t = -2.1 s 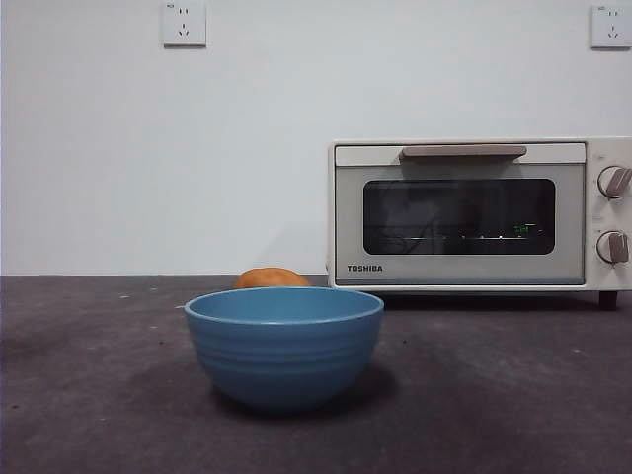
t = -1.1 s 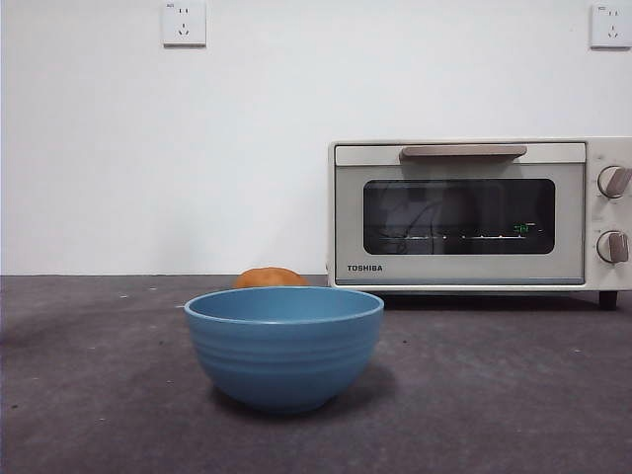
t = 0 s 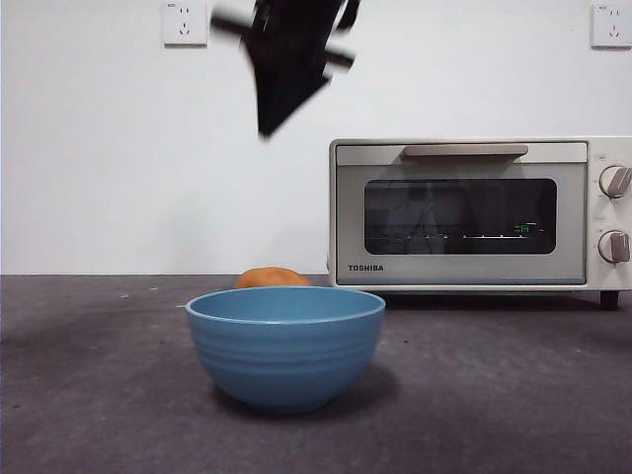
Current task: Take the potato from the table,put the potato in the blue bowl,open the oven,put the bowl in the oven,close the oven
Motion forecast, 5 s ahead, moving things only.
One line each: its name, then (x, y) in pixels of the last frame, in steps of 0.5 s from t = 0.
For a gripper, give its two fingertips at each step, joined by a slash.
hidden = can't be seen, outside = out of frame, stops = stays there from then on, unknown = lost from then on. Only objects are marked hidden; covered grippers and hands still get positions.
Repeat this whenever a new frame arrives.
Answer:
brown potato: (273, 291) (273, 291) (273, 291) (271, 291) (264, 217) (256, 67) hidden hidden (419, 138) (318, 253) (290, 306)
right gripper: (263, 137)/(268, 135) (224, 247)/(277, 225) (216, 284)/(274, 258) (233, 302)/(286, 280) (240, 220)/(286, 208) (225, 62)/(288, 59) outside outside (282, 217)/(367, 237) (271, 233)/(360, 257) (257, 183)/(354, 222)

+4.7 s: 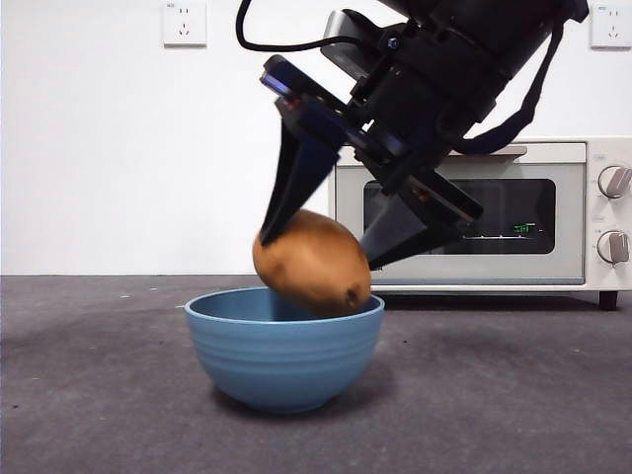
brown potato: (312, 264) (277, 331) (285, 331) (278, 331) stops
oven door with glass window: (459, 213) (459, 213) (459, 213) (459, 213) (459, 213) (459, 213) (459, 213) (464, 214) (471, 223) (476, 231) (479, 237)
left gripper: outside outside (250, 109)/(256, 103) (400, 84)/(404, 79) (410, 118)/(414, 114) (420, 120)/(424, 117) (428, 147)/(433, 144) (432, 151)/(437, 147) (450, 179)/(456, 174) (468, 200)/(474, 195) (480, 215)/(487, 209)
right gripper: (264, 244)/(355, 271) (253, 146)/(353, 193) outside outside outside outside outside outside outside outside outside

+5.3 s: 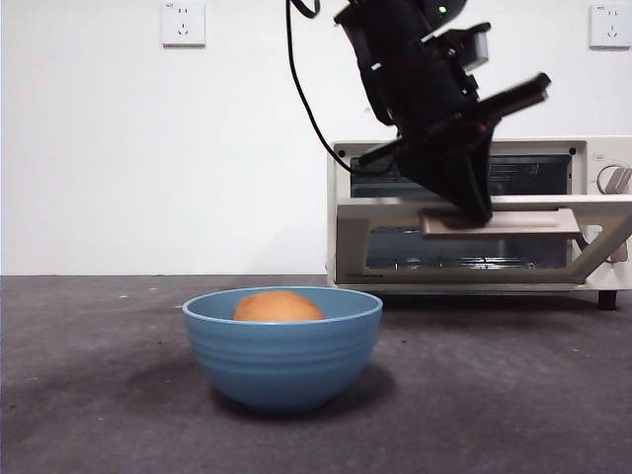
brown potato: (278, 331) (278, 331) (278, 331) (278, 331) (278, 331) (278, 331) (278, 331) (279, 331) (319, 295) (406, 185) (487, 171)
blue bowl: (284, 347) (284, 347) (284, 347) (284, 347) (284, 347) (284, 347) (284, 347) (285, 346) (316, 309) (406, 197) (484, 183)
oven door with glass window: (481, 240) (486, 269) (488, 296) stops
left gripper: (484, 224)/(491, 218) (528, 247)/(535, 242) (563, 240)/(571, 235) (505, 153)/(515, 148) (423, 14)/(436, 11) outside outside outside outside outside outside
right gripper: outside outside outside outside outside outside (354, 185)/(413, 197) (343, 307)/(423, 319) (398, 299)/(405, 306) (469, 195)/(474, 202) (537, 183)/(542, 188)

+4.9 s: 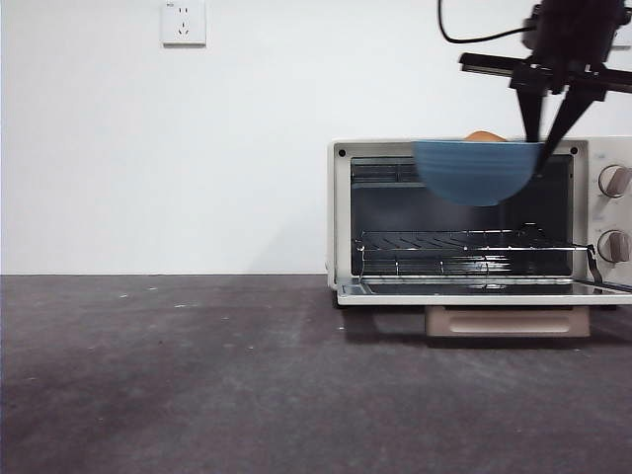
brown potato: (485, 158) (491, 196) (492, 198) (490, 208) stops
blue bowl: (478, 171) (494, 206) (491, 206) (494, 214) stops
left gripper: outside outside outside outside outside outside outside (303, 159)/(307, 153) (319, 268)/(322, 264) (319, 323)/(323, 318) (339, 324)/(343, 319)
right gripper: (531, 171)/(536, 176) (544, 207)/(549, 211) (529, 213)/(535, 218) (525, 209)/(545, 221) (525, 173)/(555, 183) (563, 32)/(602, 34) outside outside outside outside outside

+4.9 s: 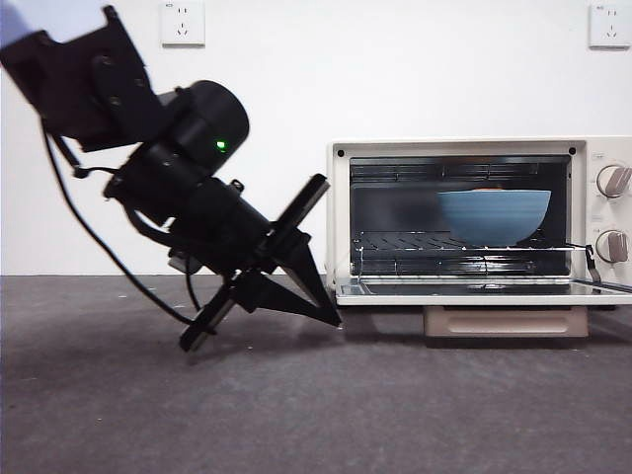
blue bowl: (495, 216) (493, 210) (486, 203) (480, 200) (478, 205) stops
oven door with glass window: (488, 296) (487, 276) (480, 240) (473, 219) (463, 214) stops
left gripper: (337, 326)/(341, 321) (352, 308)/(356, 304) (369, 265)/(373, 261) (367, 225)/(370, 221) (343, 195)/(346, 191) (344, 160)/(347, 156) (351, 99)/(354, 95) (282, 11)/(286, 9) outside outside outside

